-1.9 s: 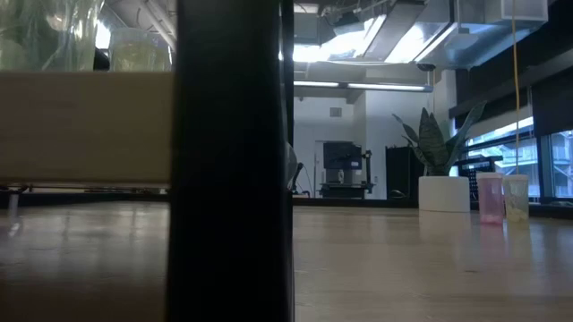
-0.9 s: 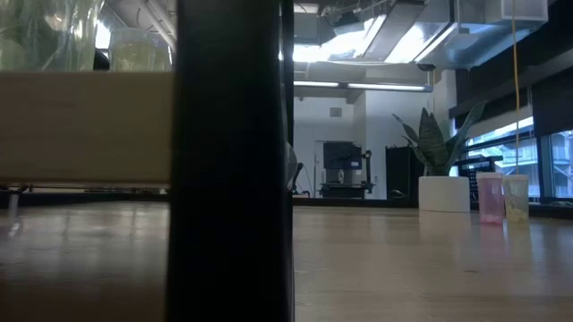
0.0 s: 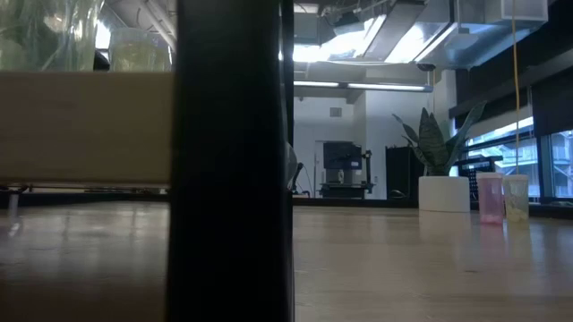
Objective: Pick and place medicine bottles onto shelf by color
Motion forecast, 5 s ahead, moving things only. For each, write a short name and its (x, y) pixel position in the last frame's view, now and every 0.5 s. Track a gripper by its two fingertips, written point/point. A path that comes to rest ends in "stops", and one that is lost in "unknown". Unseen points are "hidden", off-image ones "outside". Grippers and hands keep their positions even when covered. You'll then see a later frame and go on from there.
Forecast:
robot's left gripper: (75, 121)/(42, 106) (71, 123)/(33, 109) (67, 119)/(27, 106) (58, 134)/(20, 126) (68, 109)/(34, 97) (127, 54)/(114, 41) (140, 49)/(130, 38) (141, 49)/(131, 38) stops
robot's right gripper: outside outside outside outside outside (449, 25)/(430, 49) (486, 97)/(475, 111) (458, 107)/(466, 120) (460, 139)/(472, 142) (466, 160)/(478, 159) (475, 178)/(485, 173)

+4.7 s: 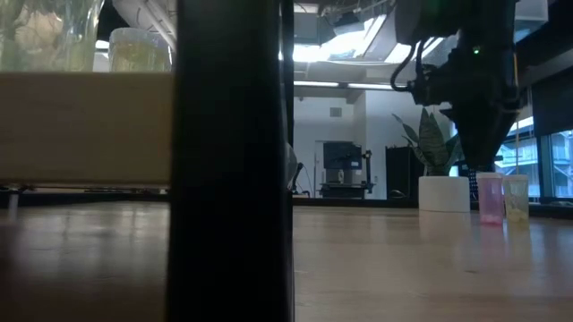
pink medicine bottle: (491, 198) (491, 198) (491, 198) (488, 196) (480, 190) (475, 186) hidden hidden hidden hidden hidden
robot's left gripper: (143, 47)/(135, 36) (143, 47)/(135, 36) (143, 48)/(134, 37) (143, 48)/(134, 37) (143, 48)/(134, 37) (143, 48)/(134, 37) (142, 49)/(134, 38) (142, 49)/(134, 38) (153, 46)/(148, 39) stops
robot's right gripper: (471, 168)/(482, 166) (477, 185)/(486, 178) (478, 187)/(487, 181) (478, 193)/(486, 185) (479, 191)/(484, 187) (447, 168)/(453, 166) (351, 95)/(357, 98) (273, 100)/(278, 103) (257, 150)/(261, 151) (251, 165)/(256, 165) (253, 182)/(257, 181)

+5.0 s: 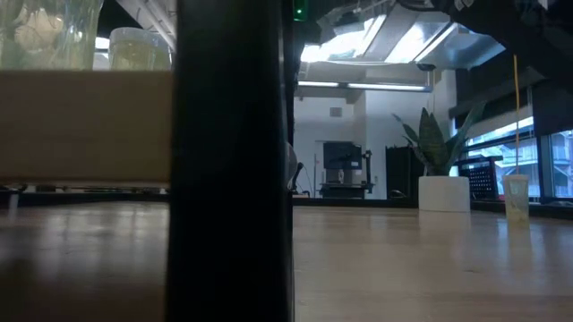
robot's left gripper: (153, 47)/(148, 39) (152, 47)/(148, 39) (152, 47)/(147, 40) (152, 48)/(147, 40) (150, 50)/(146, 41) (168, 73)/(169, 67) (187, 90)/(190, 85) (195, 92)/(196, 87) (195, 92)/(197, 88) (206, 103)/(208, 99) (231, 134)/(240, 134)
robot's right gripper: (253, 182)/(257, 181) (251, 181)/(256, 181) (247, 181)/(255, 181) (260, 167)/(268, 169) (283, 113)/(291, 111) (312, 33)/(313, 38) (349, 7)/(347, 15) outside stops

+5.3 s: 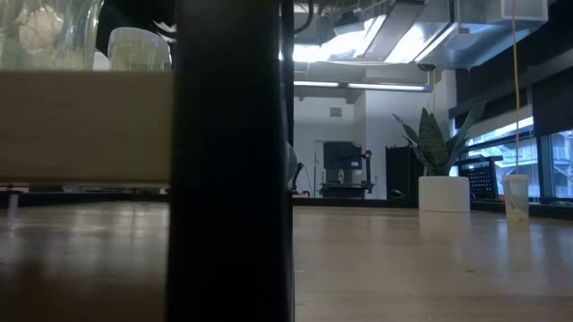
robot's left gripper: (246, 154)/(254, 158) (253, 170)/(263, 175) (257, 176)/(266, 180) (261, 177)/(266, 178) (263, 175)/(267, 177) (260, 176)/(266, 178) (257, 178)/(264, 181) (259, 179)/(263, 181) (246, 147)/(248, 147) (178, 75)/(174, 68) (76, 3)/outside

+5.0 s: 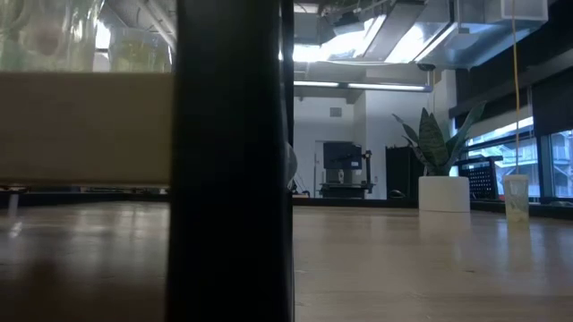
robot's left gripper: (76, 3)/outside outside outside outside outside outside outside outside outside outside (138, 9)/outside

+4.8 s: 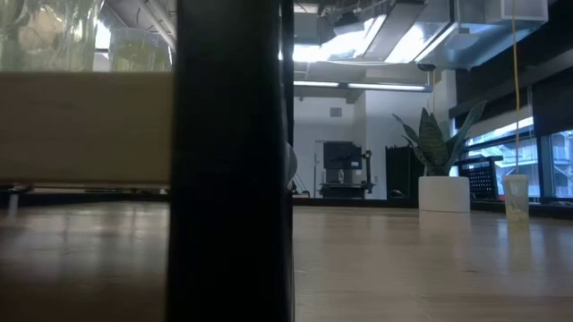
robot's left gripper: outside (155, 22)/outside stops
robot's right gripper: outside outside (392, 64)/(396, 73) (468, 141)/(476, 135) (505, 169)/(512, 160) (502, 175)/(507, 167) (500, 175)/(506, 167) (511, 186)/(515, 177) (512, 201)/(516, 192) (512, 200)/(516, 192) (497, 192)/(500, 188)

